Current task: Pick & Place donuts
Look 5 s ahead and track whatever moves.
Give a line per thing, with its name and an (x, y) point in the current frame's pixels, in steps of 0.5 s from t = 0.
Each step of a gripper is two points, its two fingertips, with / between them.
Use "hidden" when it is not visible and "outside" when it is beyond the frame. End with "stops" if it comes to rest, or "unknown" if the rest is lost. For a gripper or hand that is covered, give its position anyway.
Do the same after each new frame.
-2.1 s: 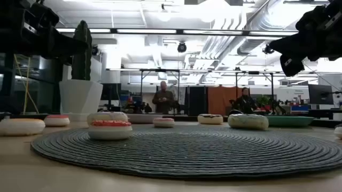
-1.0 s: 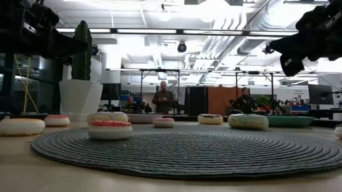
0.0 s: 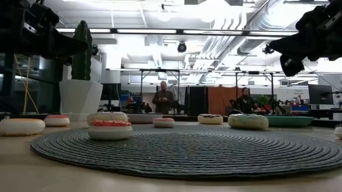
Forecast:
robot's left gripper: (88, 46)/(88, 46) (88, 46)/(88, 46) (88, 45)/(88, 45) (88, 45)/(88, 45) (85, 42)/(85, 42) (77, 21)/(77, 20) (61, 41)/(60, 41) (60, 62)/(57, 59) (66, 78)/(63, 74) (52, 95)/(59, 94) (56, 103)/(69, 101)

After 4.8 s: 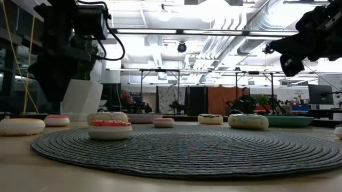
small pink-frosted donut: (57, 121) (57, 121) (57, 121) (57, 121) (57, 121) (57, 121) (57, 121) (57, 121) (56, 121) (61, 117) (88, 99)
robot's left gripper: (54, 102)/(63, 101) (53, 108)/(65, 108) (58, 114)/(67, 118) (56, 122)/(63, 125) (57, 125)/(62, 129) (56, 126)/(59, 128) (52, 125)/(55, 129) (52, 125)/(54, 129) (54, 125)/(56, 128) (57, 124)/(58, 126) (90, 103)/(93, 103)

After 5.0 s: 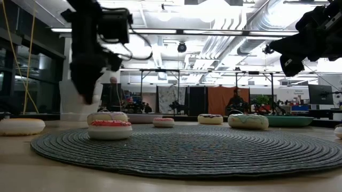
small pink-frosted donut: (88, 99) (118, 91) (133, 97) (138, 111) (137, 114) (137, 115) stops
robot's left gripper: (90, 103)/(93, 103) (123, 89)/(128, 88) (136, 102)/(139, 103) (136, 115)/(140, 116) (136, 116)/(139, 117) (133, 118)/(136, 121) (129, 114)/(134, 119) (130, 98)/(135, 100) (118, 74)/(124, 66) (96, 49)/(84, 29) (61, 27)/outside

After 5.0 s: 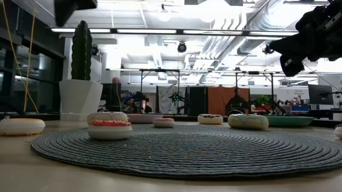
orange-glazed donut: (21, 127) (21, 127) (21, 127) (21, 127) (21, 127) (21, 127) (24, 127) (33, 120) (48, 104) (63, 88) (114, 72)
robot's left gripper: (61, 27)/outside (43, 69)/(1, 55) (49, 96)/(12, 95) (51, 98)/(7, 96) (53, 113)/(0, 115) (49, 127)/outside (47, 132)/outside (40, 133)/(11, 136) (46, 126)/(28, 125) (69, 103)/(56, 91) (131, 78)/(130, 62)

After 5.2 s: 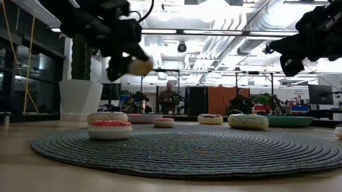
small pink-frosted donut: (136, 117) (136, 117) (136, 117) (136, 117) (136, 117) (136, 117) (139, 117) (144, 117) (150, 117) stops
orange-glazed donut: (138, 67) (139, 79) (117, 97) (120, 113) (120, 115) (120, 115) (121, 115) (123, 116) stops
pink plate: (141, 118) (141, 118) (141, 118) (141, 118) (141, 118) (141, 118) (143, 118) (146, 118) (150, 118) stops
robot's left gripper: (150, 73)/(152, 60) (143, 84)/(151, 78) (117, 100)/(127, 99) (118, 108)/(133, 107) (123, 104)/(139, 102) (128, 100)/(138, 106) (125, 105)/(132, 115) (122, 101)/(128, 113) (125, 96)/(132, 108) (123, 100)/(130, 112) (122, 103)/(129, 115)

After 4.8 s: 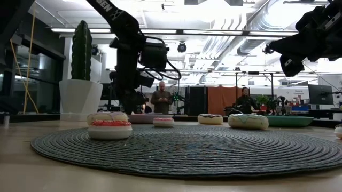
orange-glazed donut: (126, 116) (126, 116) (126, 116) (126, 116) (126, 115) (127, 115) (127, 115) (133, 107) (150, 99) (158, 99) (157, 103)
robot's left gripper: (123, 103)/(129, 115) (122, 103)/(129, 115) (123, 104)/(129, 116) (124, 107)/(129, 116) (125, 110)/(128, 116) (126, 112)/(127, 114) (126, 113)/(126, 113) (129, 102)/(129, 102) (151, 95)/(151, 95) (164, 93)/(164, 93) (160, 98)/(160, 98)

